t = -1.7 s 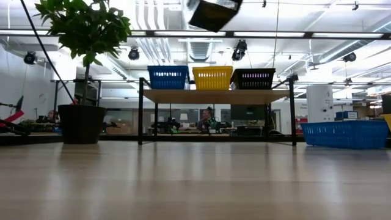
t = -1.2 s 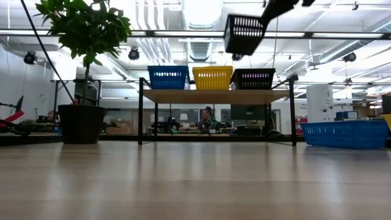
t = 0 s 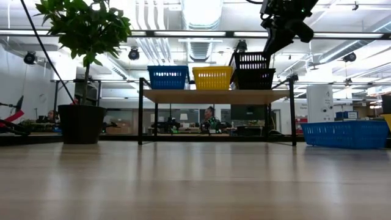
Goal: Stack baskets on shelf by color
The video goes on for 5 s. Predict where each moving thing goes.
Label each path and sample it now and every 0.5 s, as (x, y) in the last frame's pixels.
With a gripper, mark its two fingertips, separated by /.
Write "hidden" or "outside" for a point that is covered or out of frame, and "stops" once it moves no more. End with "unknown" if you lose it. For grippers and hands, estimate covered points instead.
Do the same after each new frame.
black plastic basket: (251, 65) (253, 69) (254, 71) (254, 71) (254, 74) stops
blue plastic basket: (345, 134) (345, 134) (345, 134) (345, 134) (345, 134) (345, 134) (345, 134) (345, 134) (345, 134) (345, 133) (321, 130)
right gripper: (262, 56)/(265, 57) (263, 59)/(267, 61) (265, 60)/(269, 62) (268, 50)/(271, 52) (269, 48)/(272, 50) (269, 46)/(272, 47) (302, 45)/(324, 43) (323, 100)/(327, 101) (334, 116)/(337, 117) (344, 131)/(347, 133) (329, 130)/(332, 133)

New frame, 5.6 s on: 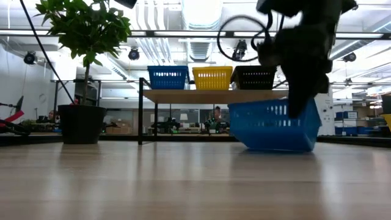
blue plastic basket: (275, 125) (235, 125) (215, 133) (211, 134) (211, 134) (211, 134) (211, 134) (211, 134) (211, 134) (202, 110) (193, 85)
left gripper: (131, 8)/(133, 7) (152, 15)/(154, 12) (159, 37)/(161, 32) (154, 27)/(157, 22) (148, 31)/(153, 24) (126, 51)/(131, 46) (136, 54)/(141, 51) (155, 82)/(175, 81) (158, 97)/(173, 94) (164, 81)/(175, 79) (171, 65)/(177, 64)
right gripper: (291, 116)/(294, 118) (283, 128)/(287, 130) (268, 130)/(274, 133) (267, 108)/(280, 108) (271, 71)/(289, 67) (256, 27)/(273, 26) (260, 15)/(262, 19) (258, 17)/(261, 22) stops

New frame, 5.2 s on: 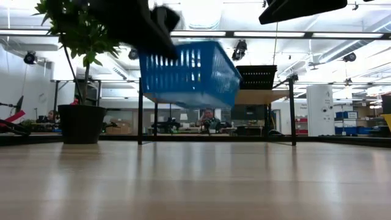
blue plastic basket: (189, 75) (185, 17) (174, 20) (171, 41) (171, 51) (170, 56) (170, 57) (170, 59) (169, 63) (168, 70) (168, 74)
left gripper: (174, 59)/(177, 57) outside outside (171, 32)/(173, 30) (169, 42)/(172, 41) (170, 48)/(172, 47) (170, 50)/(172, 49) (169, 52)/(172, 51) (169, 53)/(171, 52) (169, 47)/(172, 45) (166, 49)/(168, 48)
right gripper: (259, 19)/(261, 24) (260, 20)/(262, 26) (262, 25)/(265, 30) (264, 28)/(266, 32) stops

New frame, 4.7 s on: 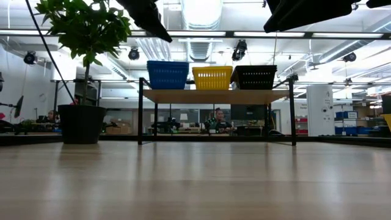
yellow plastic basket: (389, 124) (389, 124) (389, 124) (389, 124) (389, 124) (389, 124) (389, 124) (387, 124) (384, 122) (335, 53) (267, 12)
left gripper: (169, 42)/(172, 41) (163, 54)/(166, 52) (157, 65)/(160, 63) (155, 69)/(157, 67) (166, 43)/(168, 39) (177, 16)/(179, 12) (178, 13)/(181, 10) (176, 15)/(179, 11) (170, 24)/(173, 20) (158, 20)/(161, 15) (145, 11)/(147, 7)

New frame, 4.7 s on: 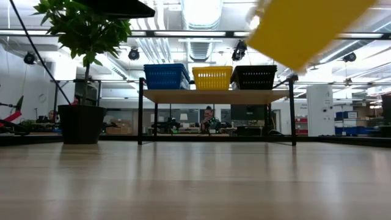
yellow plastic basket: (310, 18) (238, 8) (200, 16) (210, 39) (213, 48) (215, 56) (214, 60) (212, 63) (212, 67) (212, 71) (213, 74)
left gripper: (153, 16)/(155, 12) (140, 7)/(142, 4) (133, 1)/(135, 0) (133, 1)/(135, 0) (130, 1)/(132, 0) stops
right gripper: outside outside outside (200, 34)/(202, 36) (204, 46)/(206, 47) (206, 55)/(209, 57) (205, 53)/(208, 55) (204, 52)/(206, 54) (199, 51)/(201, 53) (192, 50)/(194, 52) (189, 49)/(190, 51)

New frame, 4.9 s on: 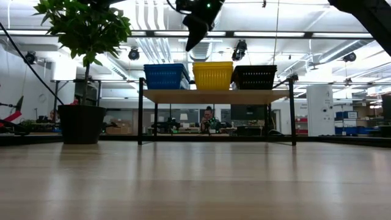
left gripper: (126, 1)/(129, 0) (128, 2)/(131, 1) (125, 7)/(128, 4) (100, 20)/(105, 15) (86, 28)/(91, 24) (73, 36)/(77, 32) (68, 41)/(72, 38) (70, 47)/(74, 43) (74, 52)/(78, 48) (77, 53)/(81, 49) (78, 52)/(81, 48)
right gripper: (186, 50)/(188, 51) (200, 47)/(202, 49) (212, 44)/(215, 47) (222, 44)/(225, 47) (253, 46)/(255, 49) (283, 48)/(284, 51) (304, 34)/(305, 36) (305, 38)/(306, 41) (304, 42)/(305, 44) stops

